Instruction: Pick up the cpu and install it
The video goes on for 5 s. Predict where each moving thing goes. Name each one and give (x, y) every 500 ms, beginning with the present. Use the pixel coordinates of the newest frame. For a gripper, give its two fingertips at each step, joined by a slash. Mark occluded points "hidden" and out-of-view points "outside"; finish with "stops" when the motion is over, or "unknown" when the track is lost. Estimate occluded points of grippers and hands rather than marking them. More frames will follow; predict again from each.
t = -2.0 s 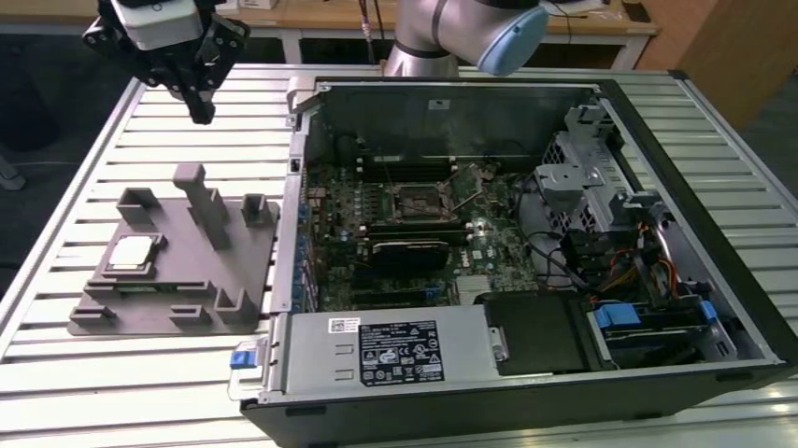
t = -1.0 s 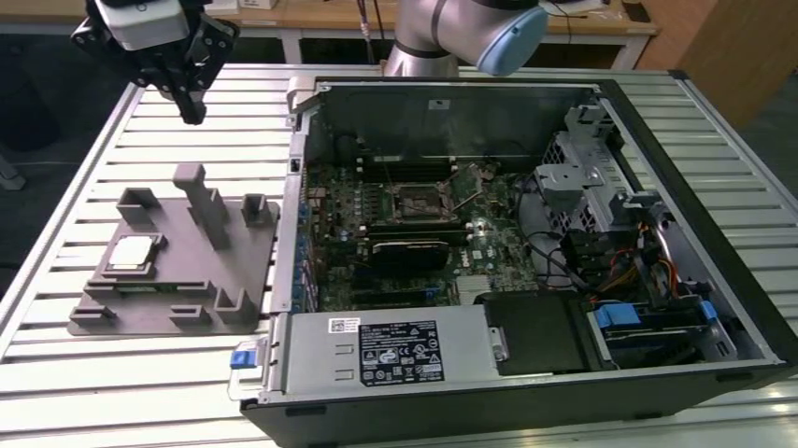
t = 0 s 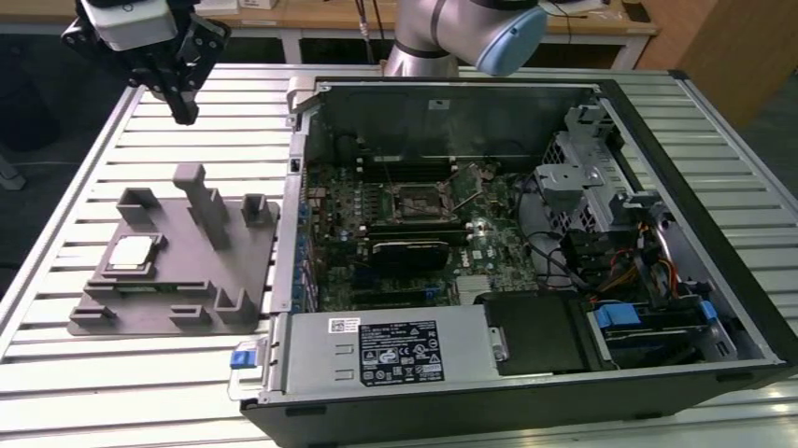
gripper: (195, 127)/(194, 127) (191, 127)/(191, 127) (187, 127)/(187, 127) (184, 127)/(183, 127) (180, 128)/(179, 127) (174, 128)/(173, 128) (166, 129)/(166, 129) (159, 130)/(158, 130) (152, 131)/(152, 131) (146, 135)/(146, 135) (143, 139)/(142, 139)

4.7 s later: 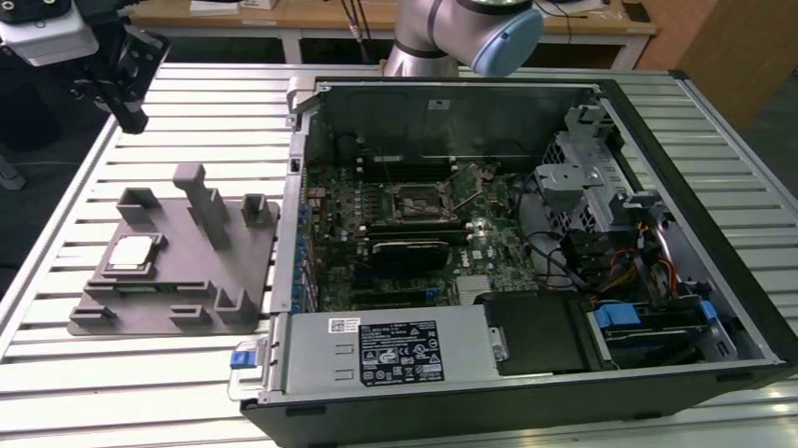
gripper: (145, 136)/(144, 136) (142, 141)/(141, 141) (139, 147)/(138, 147) (137, 155)/(136, 155) (135, 165)/(134, 165) (133, 174)/(132, 174) (131, 183)/(131, 183) (131, 190)/(131, 190) (132, 196)/(132, 196) stops

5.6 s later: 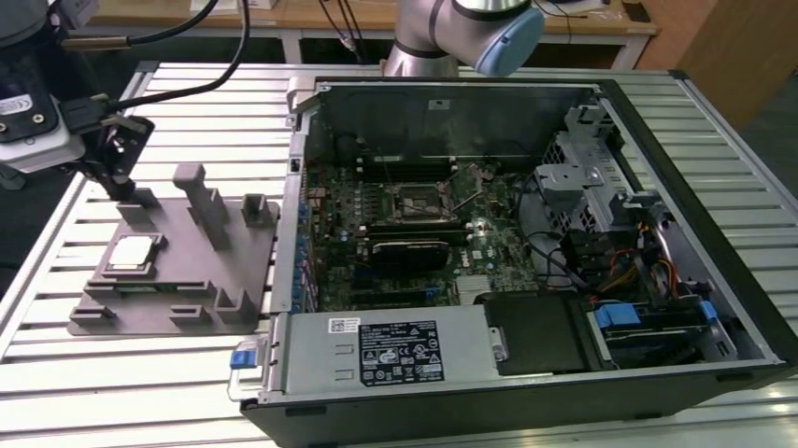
gripper: (132, 201)/(132, 201) (129, 202)/(129, 202) (126, 203)/(126, 203) (124, 205)/(123, 205) (121, 208)/(120, 208) (120, 210)/(120, 210) (122, 210)/(122, 210) (124, 211)/(124, 211) (126, 214)/(126, 214) stops

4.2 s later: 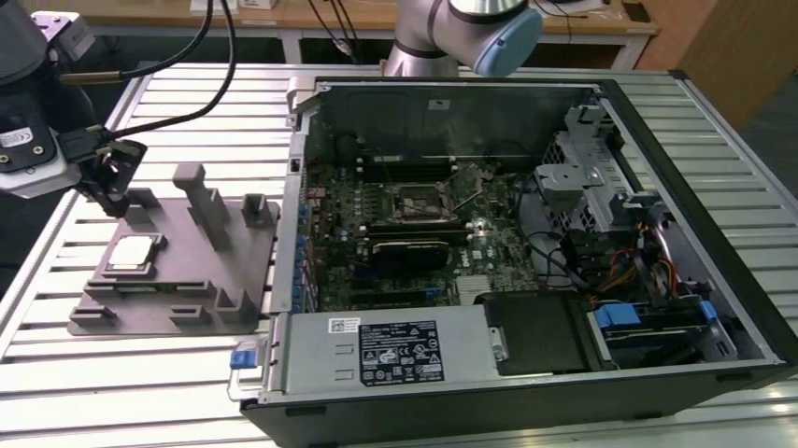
gripper: (127, 215)/(126, 215) (128, 218)/(127, 218) (128, 220)/(127, 220) (128, 221)/(127, 221) (128, 223)/(127, 223) (125, 229)/(125, 229) stops

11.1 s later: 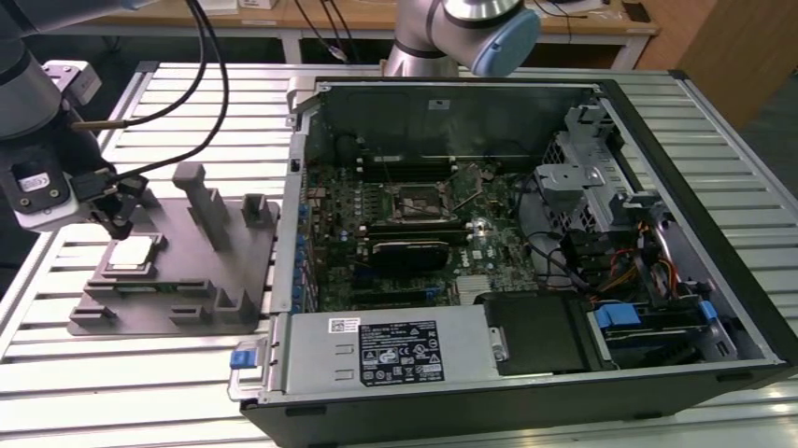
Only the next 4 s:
gripper: (130, 237)/(129, 237) (125, 238)/(125, 238) (126, 242)/(126, 242) (129, 244)/(128, 244) (132, 248)/(132, 248) (133, 249)/(132, 249) (134, 249)/(131, 249) (144, 250)/(122, 249) (150, 249)/(114, 248)

